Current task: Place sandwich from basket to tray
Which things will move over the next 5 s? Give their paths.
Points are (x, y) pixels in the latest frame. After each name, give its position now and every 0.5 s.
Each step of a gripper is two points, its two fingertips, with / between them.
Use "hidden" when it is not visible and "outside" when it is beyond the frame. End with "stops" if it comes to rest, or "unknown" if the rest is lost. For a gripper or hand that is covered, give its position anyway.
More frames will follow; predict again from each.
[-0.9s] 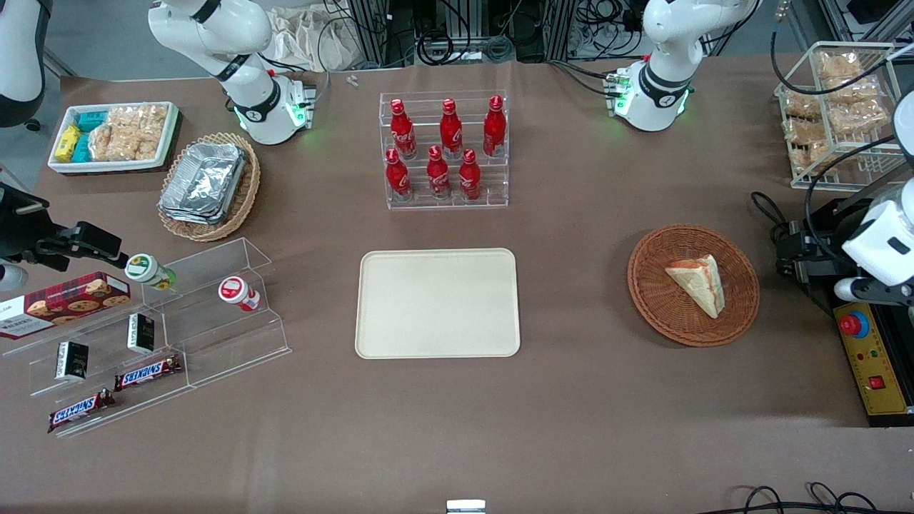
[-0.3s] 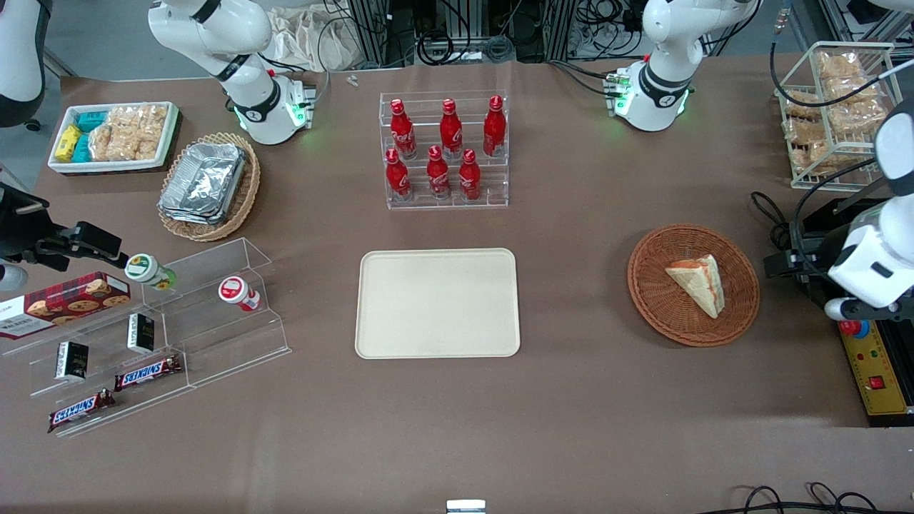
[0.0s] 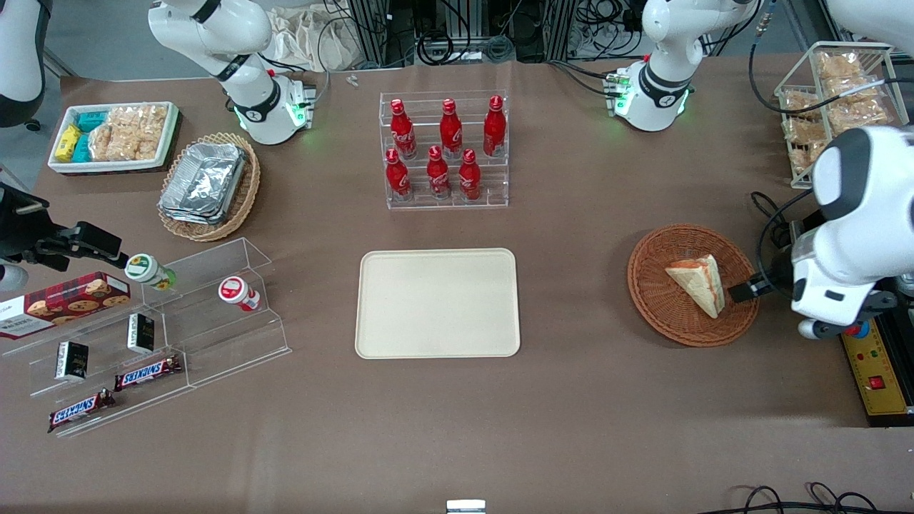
triangular sandwich: (698, 283) (698, 283) (698, 283) (698, 283) (704, 286) (715, 292) (726, 297) (661, 305) (555, 325) hidden hidden
gripper: (735, 295)/(778, 274) (703, 297)/(733, 269) (689, 279)/(717, 253) (692, 279)/(719, 253) (685, 292)/(704, 265) (691, 295)/(697, 282) (723, 292)/(729, 285) (658, 292)/(667, 287) (546, 314)/(555, 312) (506, 308)/(514, 306) (499, 301)/(505, 300)

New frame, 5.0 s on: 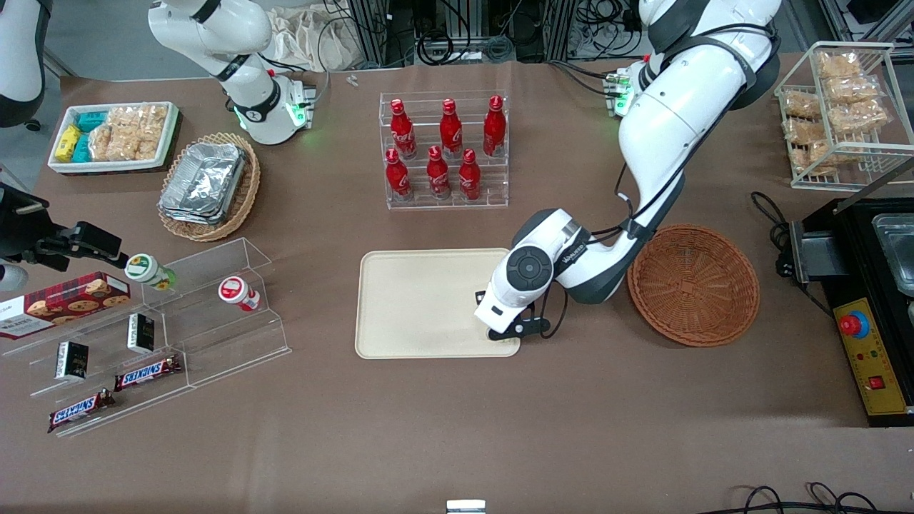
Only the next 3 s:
gripper: (498, 301)/(505, 300) (488, 301)/(510, 294) (507, 322)/(545, 308) (597, 321)/(638, 297) (697, 298)/(746, 280) (763, 292)/(813, 274) (809, 277)/(862, 266)

